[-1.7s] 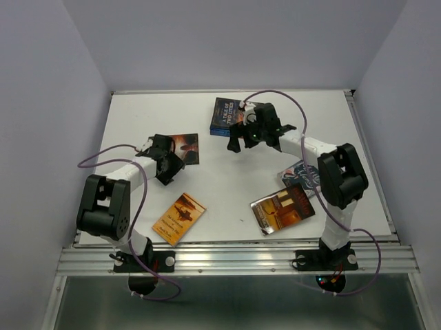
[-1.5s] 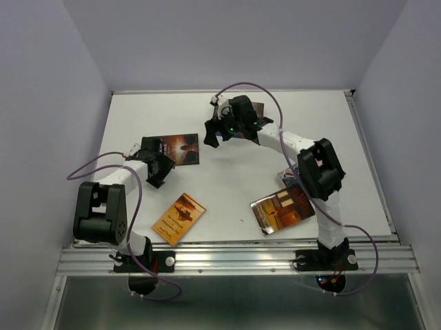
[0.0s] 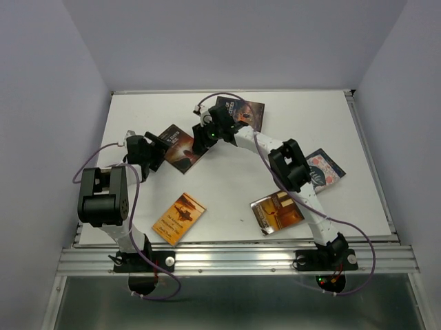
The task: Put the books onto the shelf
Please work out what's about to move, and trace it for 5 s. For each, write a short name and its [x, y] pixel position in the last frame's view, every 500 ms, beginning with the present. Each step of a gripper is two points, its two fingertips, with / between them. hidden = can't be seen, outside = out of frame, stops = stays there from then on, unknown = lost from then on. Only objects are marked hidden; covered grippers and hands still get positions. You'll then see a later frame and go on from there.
Three Days to See book: [179, 148] [184, 143] [177, 145] [177, 144] [171, 134] [181, 129] [186, 122] [204, 119] [215, 125] [217, 140] [218, 138]
robot's left gripper: [165, 158]/[173, 143] [174, 150]/[180, 138] [181, 151]/[187, 141] [179, 150]/[184, 144] [174, 140]/[179, 134] [186, 133]/[189, 127] [187, 132]/[190, 126] [178, 133]/[191, 125] [176, 105]/[190, 107] [190, 118]/[199, 125] [199, 123]/[201, 125]
robot's right gripper: [192, 150]/[198, 146] [200, 146]/[204, 143] [193, 154]/[198, 151] [191, 156]/[199, 153] [198, 164]/[211, 161] [193, 145]/[198, 148] [195, 136]/[195, 136] [218, 130]/[218, 130] [233, 142]/[233, 142] [234, 149]/[234, 149] [234, 148]/[234, 148]

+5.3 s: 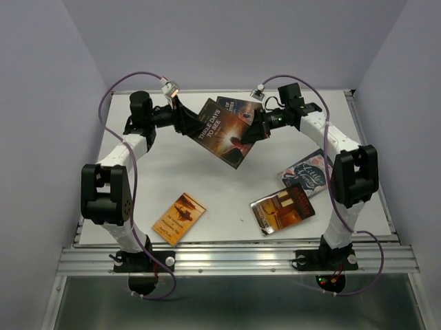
Three Days to See book: [223, 133] [223, 135] [222, 127] [220, 119] [225, 103] [234, 105] [235, 110] stops
robot's left gripper: [203, 119]/[207, 125] [217, 128]/[218, 132] [214, 120]/[216, 122] [208, 106]/[210, 102] [213, 95]/[215, 89] [221, 95]/[224, 89] [221, 107]/[228, 97] [218, 106]/[231, 97] [206, 112]/[222, 106] [206, 113]/[223, 107] [212, 113]/[230, 107]
robot's right gripper: [239, 141]/[239, 141] [242, 142]/[242, 142] [243, 132]/[254, 124] [276, 113]/[296, 116] [280, 112]/[301, 117] [280, 112]/[301, 118] [280, 112]/[301, 118] [278, 115]/[299, 121] [276, 117]/[295, 122] [274, 120]/[293, 125] [273, 122]/[292, 127]

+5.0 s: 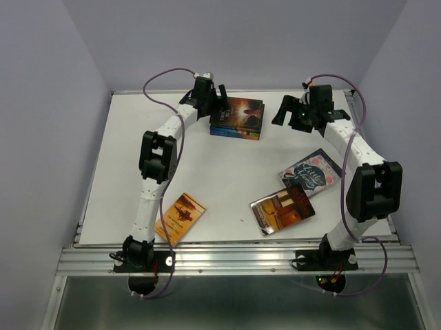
brown Edward Tulane book: [283, 209] [283, 209] [283, 209] [283, 209] [277, 211] [264, 211] [251, 206] [246, 204] [237, 196] [227, 182] [227, 182]
floral Little Women book: [309, 176] [309, 176] [309, 176] [309, 176] [309, 176] [308, 175] [306, 174] [305, 173] [303, 172] stops
dark blue book: [316, 174] [316, 174] [316, 174] [316, 174] [316, 174] [316, 173] [313, 172] [312, 171] [311, 171] stops
robot's left gripper: [212, 113]/[230, 107] [214, 111]/[231, 106] [191, 109]/[211, 102] [192, 132]/[211, 126] [199, 130]/[217, 126] [200, 134]/[217, 130] [201, 139]/[218, 137] [214, 154]/[229, 156] [214, 165]/[230, 167] [210, 175]/[227, 175] [211, 175]/[227, 172]
robot's right gripper: [273, 122]/[292, 127] [272, 123]/[290, 127] [281, 135]/[302, 142] [301, 177]/[321, 190] [286, 208]/[305, 222] [278, 210]/[289, 218] [275, 192]/[275, 192] [267, 225]/[270, 224] [260, 204]/[263, 203] [245, 173]/[255, 173] [241, 181]/[254, 182]

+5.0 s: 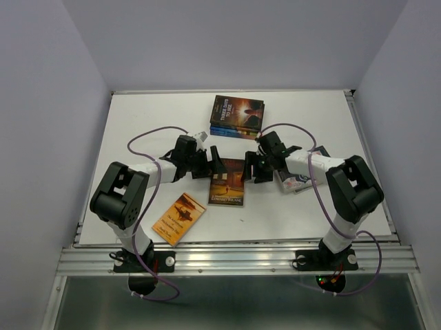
brown Edward Tulane book: [227, 182] [230, 182] [235, 182] [238, 182] [237, 180] [234, 179] [232, 138] [231, 97] [238, 94] [241, 99] [240, 106]
robot's left gripper: [211, 175]/[227, 172] [215, 174]/[227, 170] [220, 174]/[229, 170] [228, 171]/[235, 167] [233, 190]/[236, 189] [230, 182]/[232, 181] [227, 133]/[229, 133] [232, 100]/[234, 98] [239, 96]/[241, 93] [242, 103]/[242, 100] [238, 115]/[243, 100]
robot's right gripper: [241, 181]/[254, 182] [240, 182]/[244, 183] [245, 183]/[249, 184] [246, 183]/[250, 184] [244, 183]/[247, 184] [242, 179]/[249, 181] [255, 142]/[275, 146] [264, 136]/[284, 142] [270, 139]/[290, 146] [275, 138]/[296, 146] [277, 144]/[297, 152]

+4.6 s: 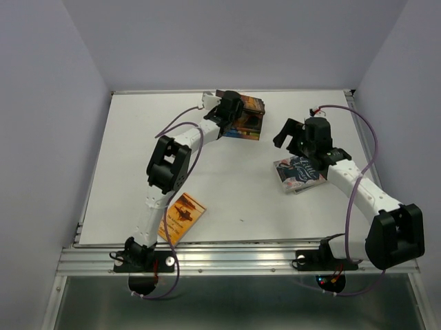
brown Edward Tulane book: [240, 102] [240, 107] [239, 111] stops
floral Little Women book: [300, 172] [300, 172] [300, 172] [300, 172] [300, 172] [300, 172] [300, 170] [299, 169] [298, 167] [292, 165] [289, 164]
robot's left gripper: [241, 105]/[242, 102] [238, 117]/[243, 101] [236, 121]/[243, 104] [232, 123]/[241, 105] [224, 124]/[237, 107] [221, 125]/[235, 109] [220, 122]/[234, 107] [231, 106]/[250, 103] [246, 118]/[264, 122] [269, 145]/[282, 153] [264, 159]/[278, 165]
robot's right gripper: [276, 138]/[296, 146] [277, 144]/[297, 152] [276, 145]/[296, 153] [276, 146]/[295, 154] [274, 147]/[294, 154] [277, 149]/[297, 156] [283, 148]/[304, 156] [316, 164]/[332, 181] [308, 159]/[324, 171] [302, 154]/[315, 161] [299, 152]/[309, 157]

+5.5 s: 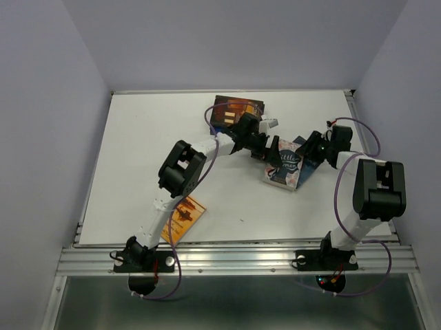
floral Little Women book: [284, 165] [281, 166] [273, 159] [265, 151] [257, 141] [246, 115] [237, 95] [239, 101] [240, 107] [240, 111] [240, 113]
robot's left gripper: [271, 162]/[283, 165] [272, 161]/[279, 161] [267, 160]/[272, 160] [258, 148]/[263, 149] [257, 130]/[261, 132] [240, 93]/[244, 91] [226, 93]/[229, 89] [231, 102]/[232, 97] [229, 115]/[235, 100] [229, 120]/[237, 101] [227, 124]/[240, 108]
robot's right gripper: [295, 151]/[302, 155] [290, 153]/[295, 156] [286, 155]/[291, 159] [285, 154]/[293, 159] [288, 154]/[296, 159] [290, 154]/[298, 160] [290, 154]/[298, 160] [290, 154]/[298, 160] [289, 154]/[298, 160] [290, 154]/[299, 160] [291, 155]/[302, 161]

